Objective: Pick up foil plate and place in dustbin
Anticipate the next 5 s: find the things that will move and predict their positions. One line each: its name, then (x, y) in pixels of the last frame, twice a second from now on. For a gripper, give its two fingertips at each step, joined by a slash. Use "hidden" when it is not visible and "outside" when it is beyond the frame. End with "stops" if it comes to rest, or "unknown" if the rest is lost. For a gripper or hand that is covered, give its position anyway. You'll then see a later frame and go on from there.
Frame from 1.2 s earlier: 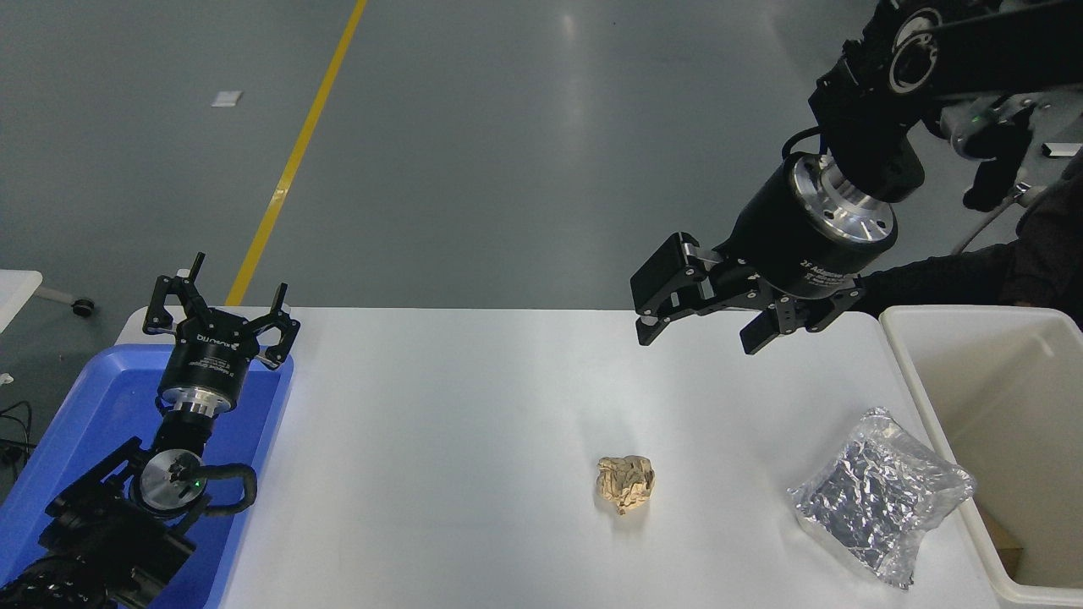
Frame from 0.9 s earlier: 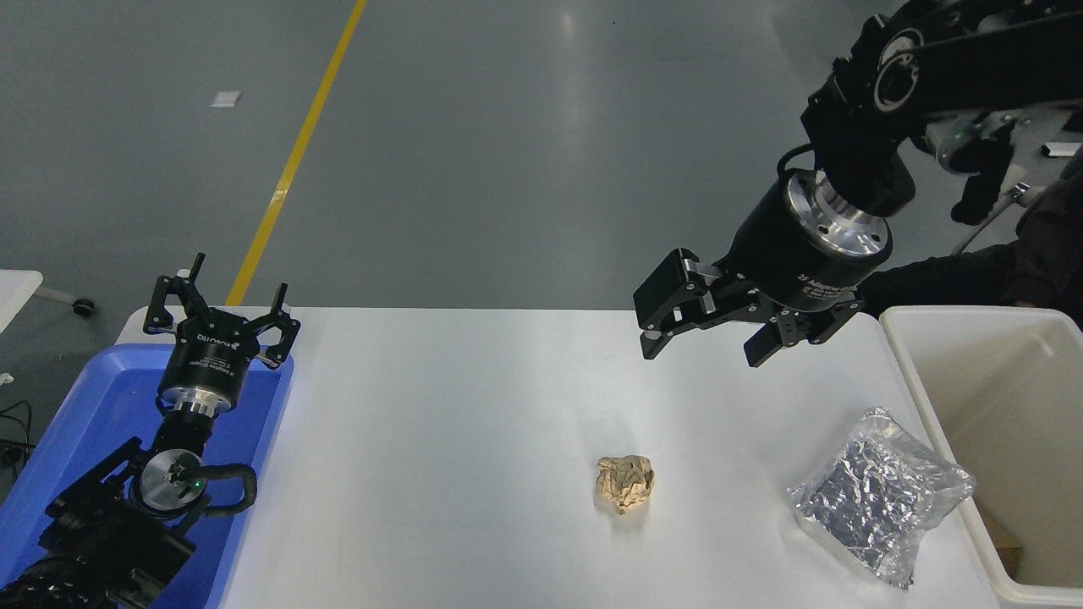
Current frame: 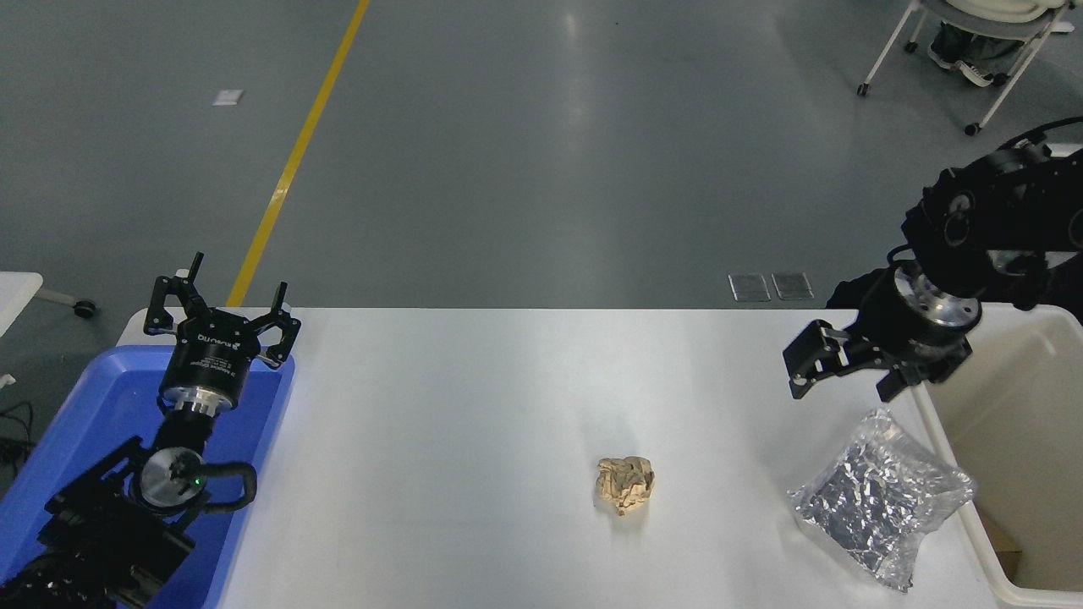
crumpled silver foil plate: (880, 496) (880, 496) (880, 496) (885, 505) (909, 481) (937, 382) (974, 306) (1042, 308) (1073, 310) (1047, 307) (1046, 449)
robot's right gripper: (804, 394)/(885, 397) (925, 477)/(1011, 503) (929, 534)/(938, 538) (933, 532)/(933, 532) (950, 486)/(950, 486) (992, 332)/(992, 332) (1026, 270)/(1026, 270) outside outside outside outside

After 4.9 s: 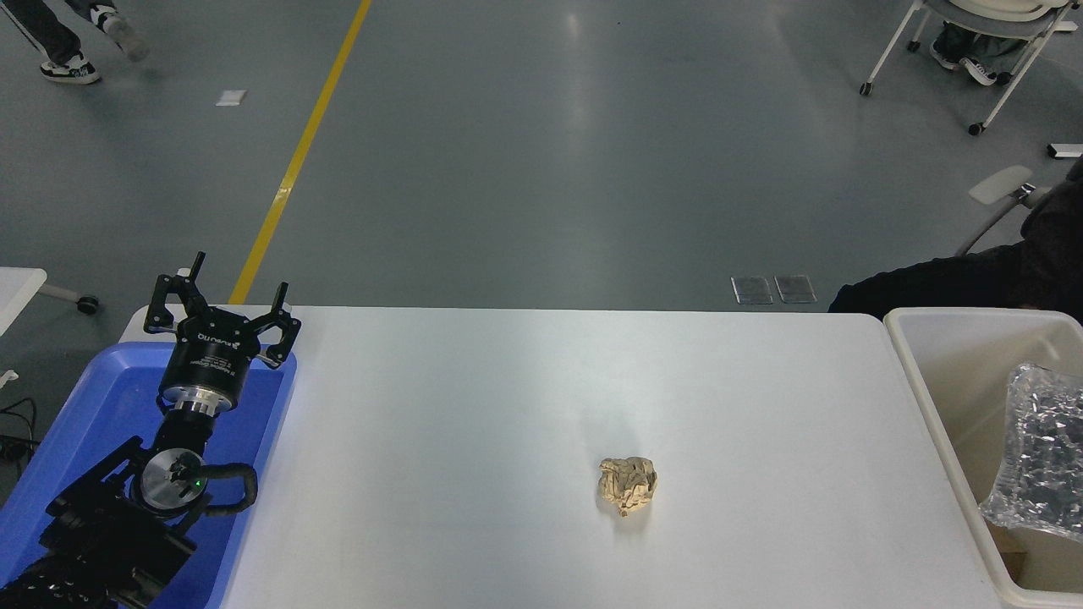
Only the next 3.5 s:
crumpled silver foil plate: (1047, 452) (1042, 440) (1034, 428) (995, 487) hidden hidden hidden hidden
robot's right gripper: outside outside outside (1063, 402)/outside (1018, 375)/outside (920, 356)/(992, 388) (818, 341)/(896, 372) (708, 324)/(799, 338)

